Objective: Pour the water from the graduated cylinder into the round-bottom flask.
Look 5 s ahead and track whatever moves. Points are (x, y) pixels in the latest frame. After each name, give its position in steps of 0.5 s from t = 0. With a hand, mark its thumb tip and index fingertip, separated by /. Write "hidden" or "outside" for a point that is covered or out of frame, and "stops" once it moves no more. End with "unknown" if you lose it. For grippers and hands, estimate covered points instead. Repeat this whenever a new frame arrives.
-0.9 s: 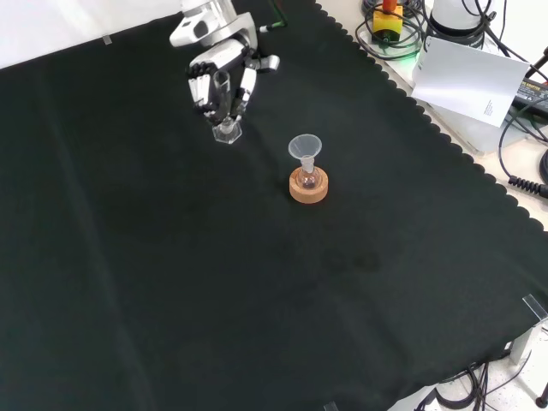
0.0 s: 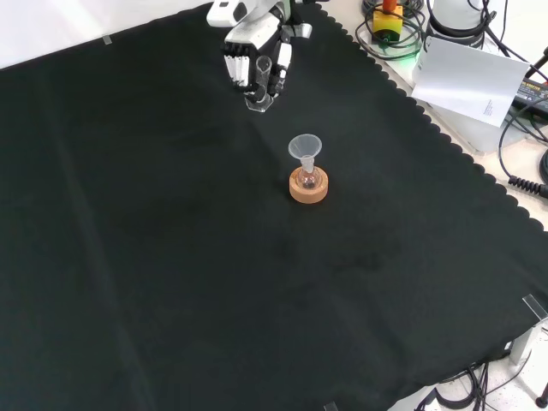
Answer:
clear graduated cylinder: (261, 84) (271, 79) (287, 87) (291, 92) (295, 96) (296, 99) (298, 103) stops
white five-fingered robot hand: (272, 92)/(256, 94) (282, 88)/(265, 90) (303, 98)/(284, 102) (309, 100)/(290, 107) (314, 102)/(295, 113) (312, 106)/(294, 116) (312, 108)/(294, 118) (312, 109)/(294, 119) (312, 108)/(294, 119) (312, 105)/(294, 116) (312, 102)/(294, 114)

